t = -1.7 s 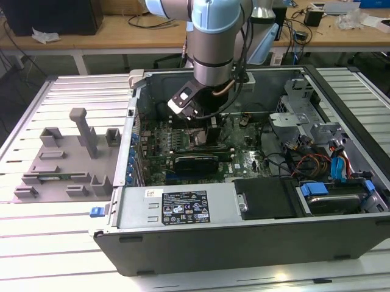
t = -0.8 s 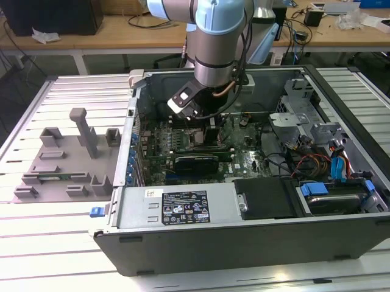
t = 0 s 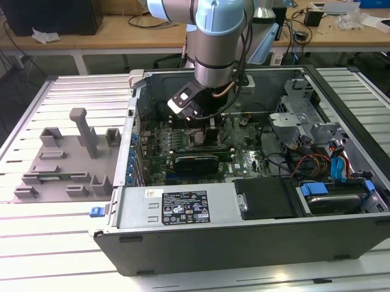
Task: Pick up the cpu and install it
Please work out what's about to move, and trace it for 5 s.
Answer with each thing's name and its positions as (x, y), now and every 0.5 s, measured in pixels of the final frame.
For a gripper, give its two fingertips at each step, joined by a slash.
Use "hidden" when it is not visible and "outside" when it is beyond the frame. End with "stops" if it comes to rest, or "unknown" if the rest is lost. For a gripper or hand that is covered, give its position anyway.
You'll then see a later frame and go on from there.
gripper: (207, 145)/(206, 132) (207, 145)/(206, 132) (207, 145)/(206, 132) (207, 145)/(206, 132) (207, 145)/(206, 132) (207, 146)/(206, 131) (208, 139)/(207, 125) (208, 135)/(207, 120) (208, 135)/(207, 121) (208, 130)/(207, 127) (207, 129)/(207, 128)

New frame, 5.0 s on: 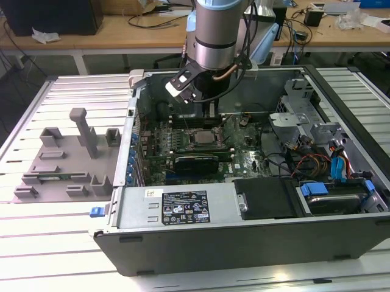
gripper: (207, 129)/(207, 128) (208, 128)/(208, 128) (209, 128)/(209, 128) (209, 124)/(209, 124) (209, 124)/(209, 124) (209, 124)/(209, 124) (209, 124)/(209, 124) (209, 124)/(209, 124) (209, 120)/(209, 119) (210, 116)/(210, 116) (210, 116)/(210, 116)

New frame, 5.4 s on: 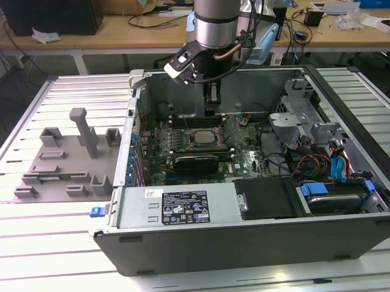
gripper: (210, 116)/(210, 116) (212, 116)/(212, 116) (215, 116)/(215, 116) (220, 116)/(220, 115) (224, 116)/(224, 115) (226, 116)/(226, 115) (229, 115)/(229, 115) (234, 115)/(234, 115) (237, 115)/(237, 115) (244, 115)/(244, 115) (244, 116)/(244, 115)

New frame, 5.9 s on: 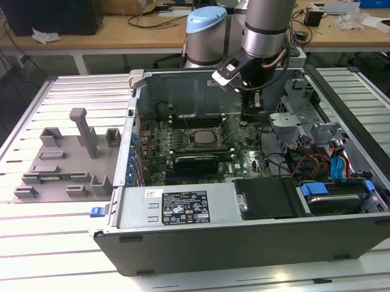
metal CPU socket cover: (222, 128) (222, 128) (222, 127) (221, 127) (219, 127) (217, 127) (212, 130) (205, 136) stops
gripper: (245, 121)/(245, 121) (244, 124)/(244, 123) (242, 124)/(242, 124) (237, 124)/(237, 124) (233, 124)/(233, 124) (229, 124)/(229, 124) (223, 124)/(223, 124) (219, 124)/(218, 124) (217, 124)/(217, 124) (212, 125)/(212, 125) (210, 126)/(209, 126)

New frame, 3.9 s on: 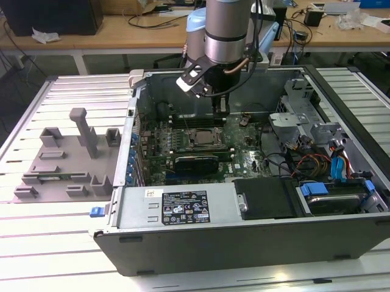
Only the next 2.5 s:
gripper: (218, 124)/(218, 124) (213, 125)/(212, 125) (210, 126)/(210, 126) stops

